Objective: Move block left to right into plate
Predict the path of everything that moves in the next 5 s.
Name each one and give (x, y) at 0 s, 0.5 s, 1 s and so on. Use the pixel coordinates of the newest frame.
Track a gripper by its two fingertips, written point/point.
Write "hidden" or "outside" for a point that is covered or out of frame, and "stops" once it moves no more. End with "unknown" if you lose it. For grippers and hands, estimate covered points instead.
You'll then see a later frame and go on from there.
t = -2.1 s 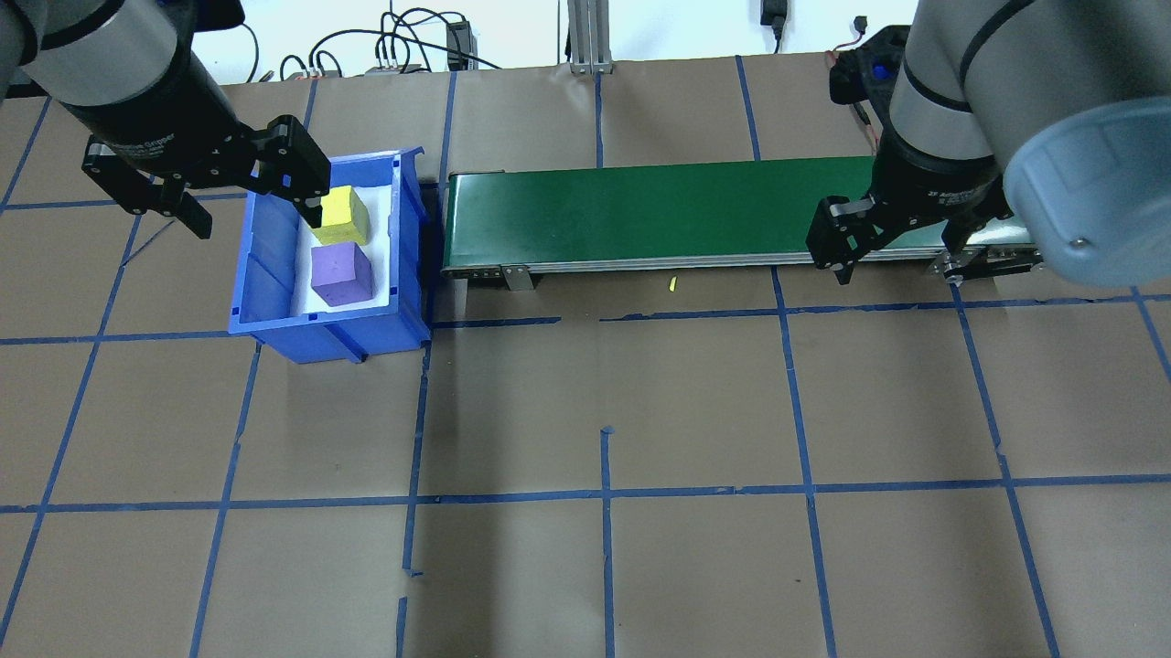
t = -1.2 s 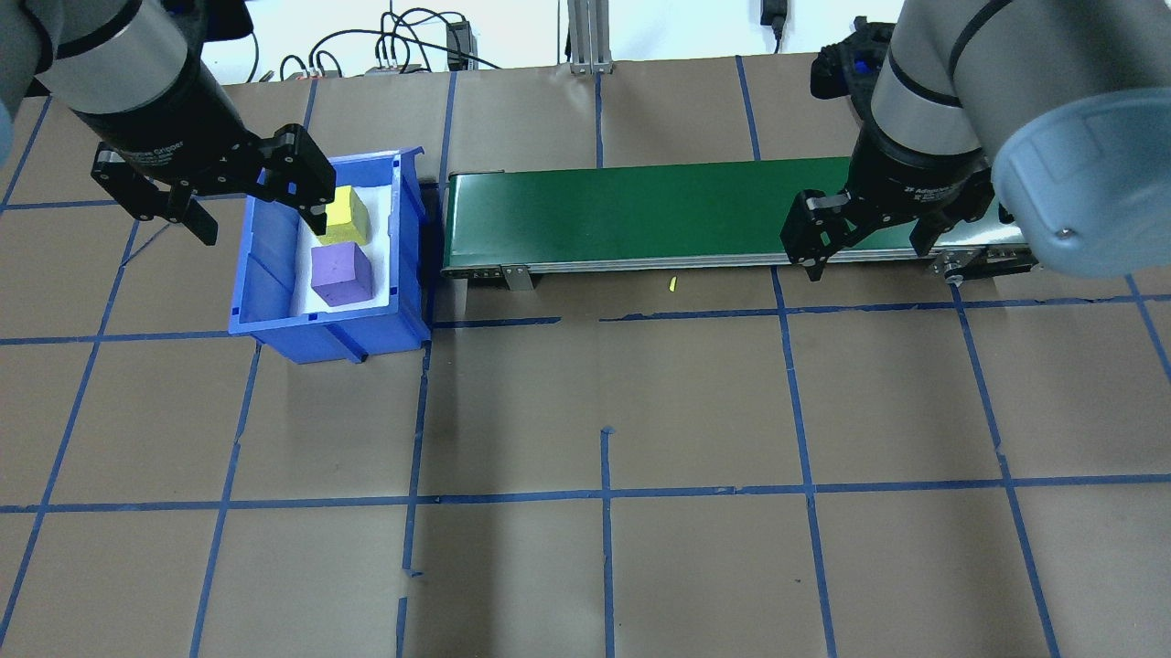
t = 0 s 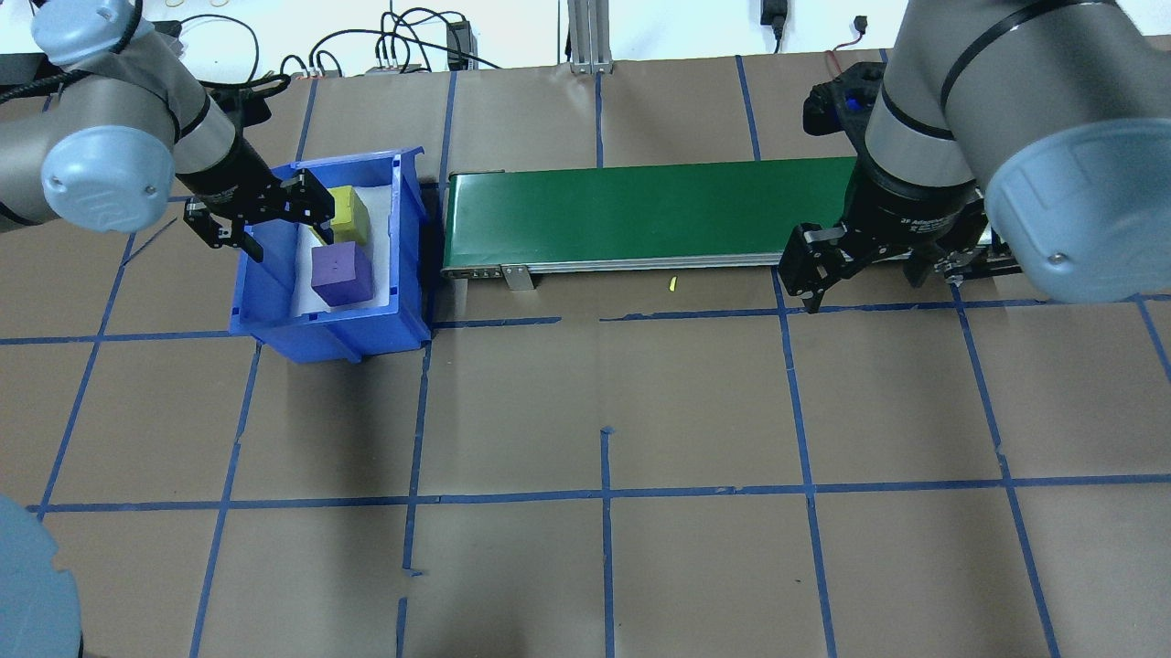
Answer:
purple block: (342, 274) (342, 274) (342, 274) (337, 268) (328, 239) (384, 195) (460, 188) (487, 206) (509, 202) (537, 201) (560, 201)
robot's left gripper: (265, 255)/(329, 239) (285, 263)/(345, 248) (301, 266)/(353, 254) (330, 279)/(353, 275) (307, 242)/(332, 240) (356, 192)/(384, 190) (446, 189)/(488, 186) (447, 199)/(510, 195) (409, 169)/(478, 162) (300, 164)/(367, 151) (300, 206)/(356, 197)
robot's right gripper: (810, 304)/(906, 281) (803, 305)/(899, 283) (803, 306)/(899, 285) (804, 306)/(900, 285) (804, 306)/(900, 285) (804, 306)/(899, 285) (804, 306)/(899, 285) (804, 306)/(900, 285) (792, 299)/(885, 279) (708, 219)/(784, 215) (651, 168)/(716, 179)

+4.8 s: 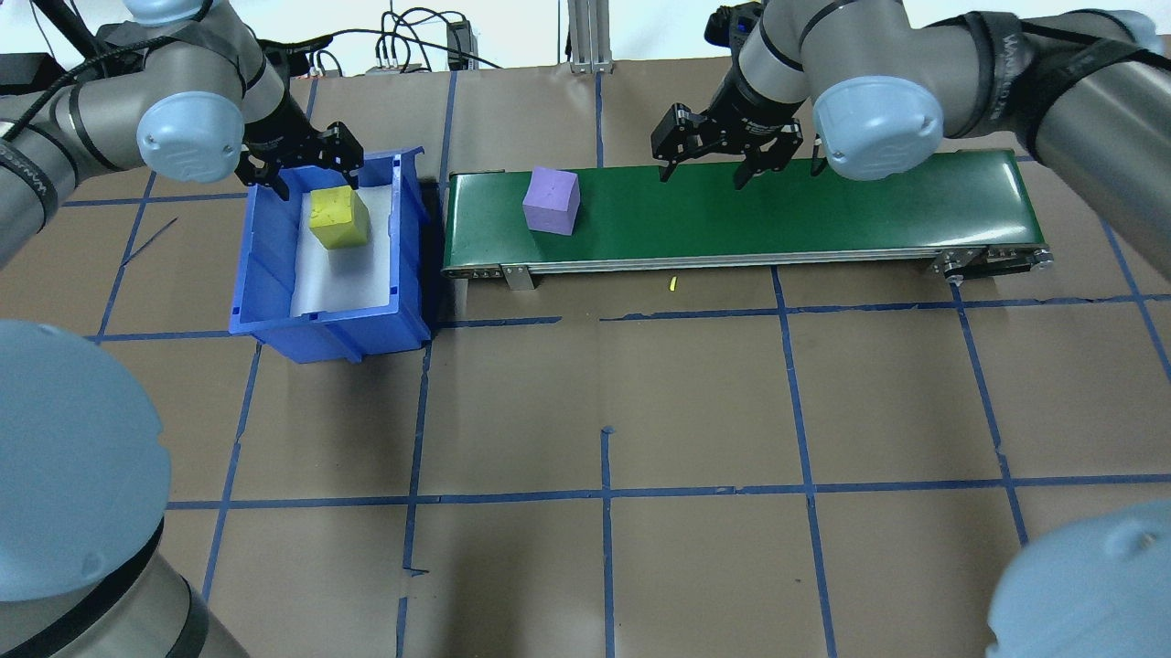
purple block: (551, 201) (577, 201) (603, 200) (628, 198) (652, 197) (674, 196) (707, 194) (803, 186) (994, 187) (1156, 230) hidden
yellow block: (339, 218) (337, 214) (328, 197) (377, 187) (460, 191) (486, 207) (510, 209) (536, 208) (561, 207) (585, 207) (610, 205)
robot's left gripper: (291, 195)/(354, 185) (327, 223)/(352, 219) (324, 207)/(342, 204) (354, 182)/(377, 180) (455, 188)/(485, 188) (456, 207)/(520, 208) (431, 183)/(501, 185) (316, 175)/(405, 174) (219, 219)/(324, 215) (180, 226)/(286, 212) (198, 232)/(304, 216)
robot's right gripper: (664, 175)/(732, 184) (646, 171)/(708, 184) (645, 174)/(706, 189) (646, 168)/(706, 190) (645, 168)/(705, 190) (645, 170)/(704, 192) (675, 193)/(714, 203) (781, 183)/(818, 177) (969, 188)/(1005, 170) outside outside

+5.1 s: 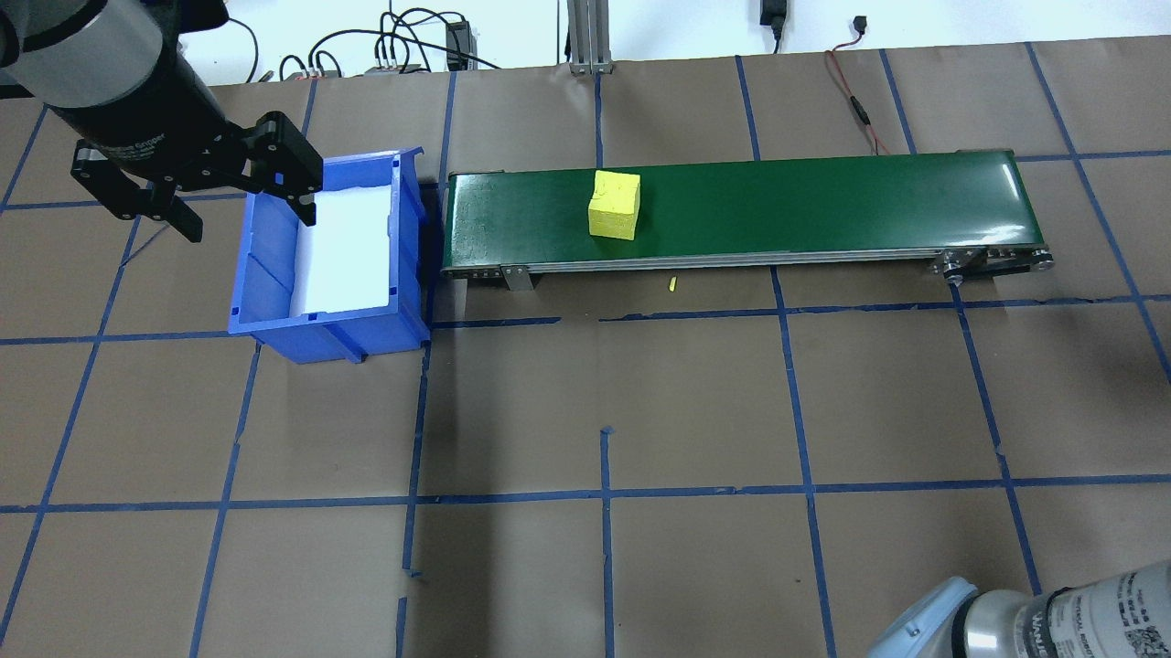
yellow block: (615, 205) (640, 203) (664, 203) (688, 202) (712, 201) (738, 200) (762, 199) (787, 198) (809, 199) (912, 196) (1105, 204)
robot's right gripper: outside outside outside outside (1041, 216)/(1108, 190) (852, 161)/(921, 154) (786, 147)/(850, 162) (768, 167)/(828, 188) (785, 197)/(806, 202) (883, 200)/(906, 192) (1164, 234)/outside

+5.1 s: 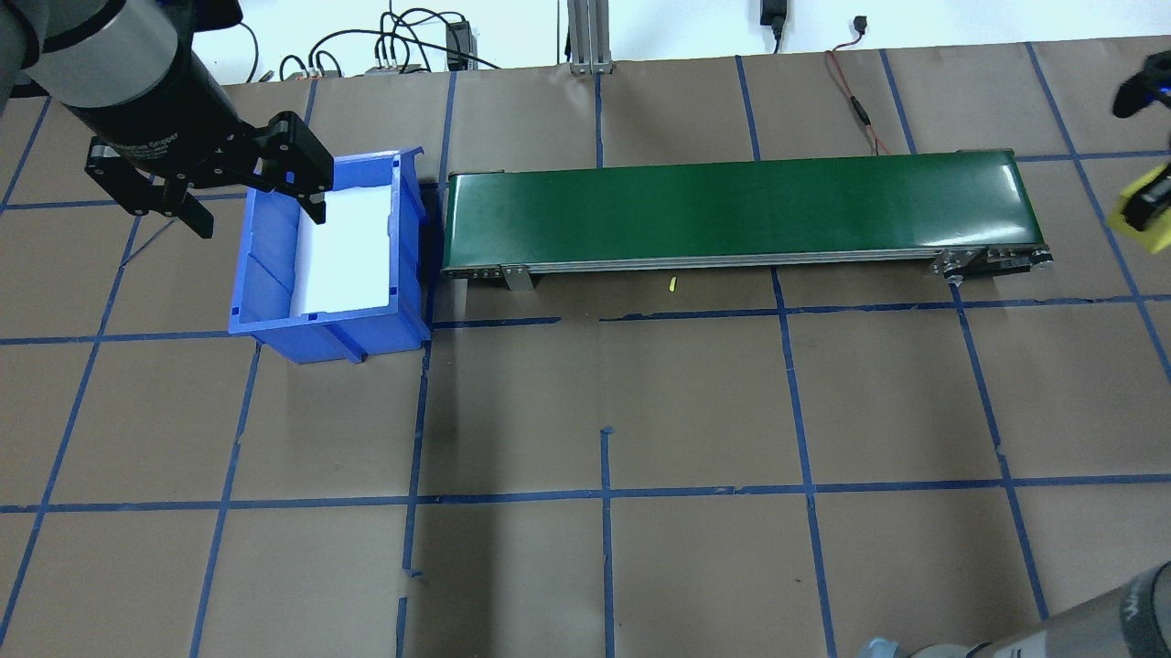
robot's right gripper: outside outside outside outside outside outside (1114, 291)/outside (1012, 252)/(1079, 219) (913, 227)/(993, 199) (881, 209)/(974, 183) (794, 232)/(889, 204)

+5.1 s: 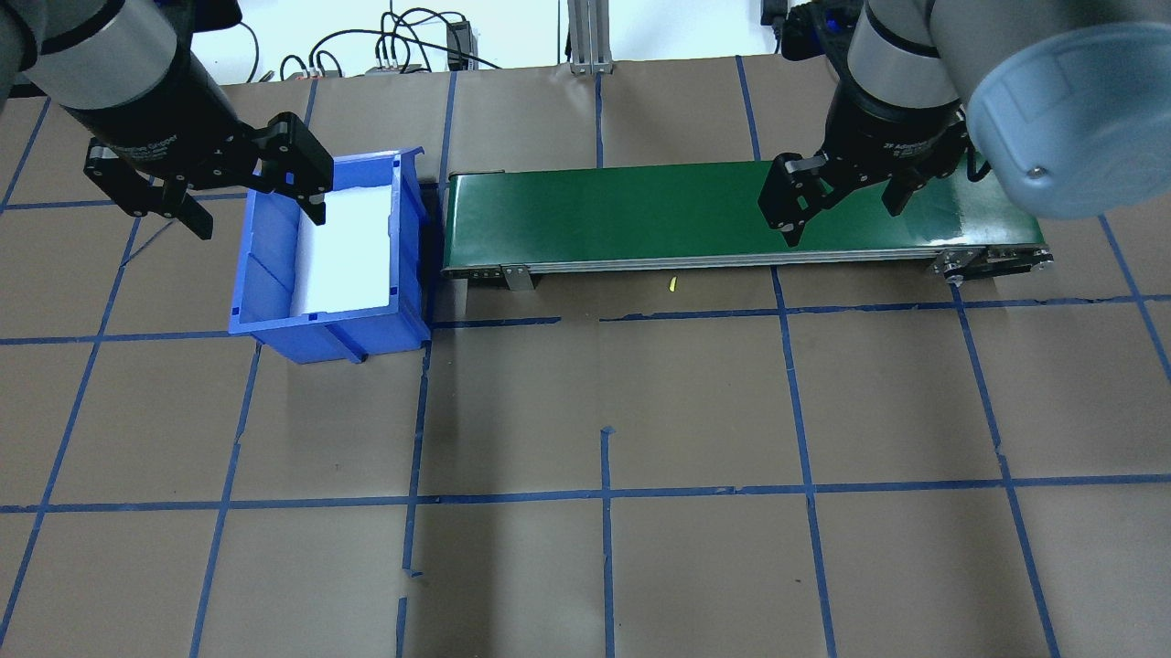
robot's left gripper: (213, 229)/(318, 217) (213, 229)/(318, 217) (213, 229)/(318, 216) (213, 229)/(318, 216) (213, 230)/(318, 217) (215, 232)/(319, 219) (223, 240)/(326, 229) (224, 241)/(326, 235) stops
robot's right gripper: (791, 236)/(886, 209) (799, 242)/(893, 217) (807, 235)/(899, 219) (807, 242)/(899, 228) (803, 238)/(899, 231) (801, 238)/(898, 233) stops

